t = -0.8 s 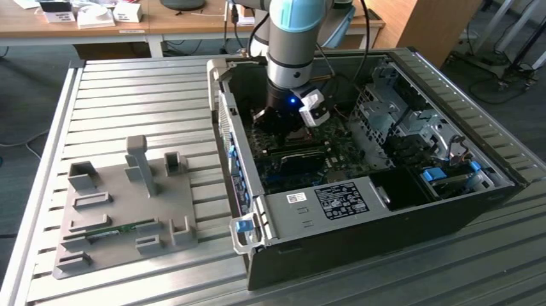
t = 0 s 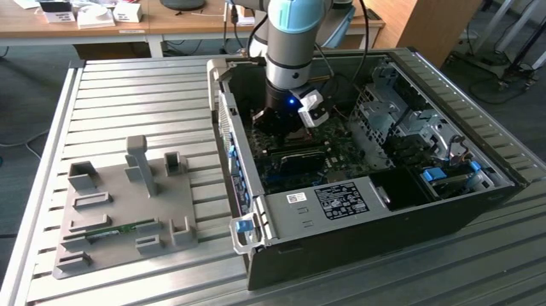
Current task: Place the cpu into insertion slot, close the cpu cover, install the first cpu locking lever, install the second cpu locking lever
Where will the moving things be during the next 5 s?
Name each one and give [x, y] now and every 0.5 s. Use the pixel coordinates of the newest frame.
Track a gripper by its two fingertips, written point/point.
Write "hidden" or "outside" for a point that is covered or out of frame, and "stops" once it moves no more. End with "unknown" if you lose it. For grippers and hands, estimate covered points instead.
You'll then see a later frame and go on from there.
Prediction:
gripper: [282, 142]/[282, 142] [282, 142]/[282, 142] [282, 142]/[281, 142] [282, 141]/[281, 141] [282, 140]/[282, 140] [282, 137]/[282, 137] [283, 134]/[283, 134] [283, 133]/[283, 133] [287, 132]/[287, 132] [293, 130]/[293, 130] [295, 128]/[295, 128]

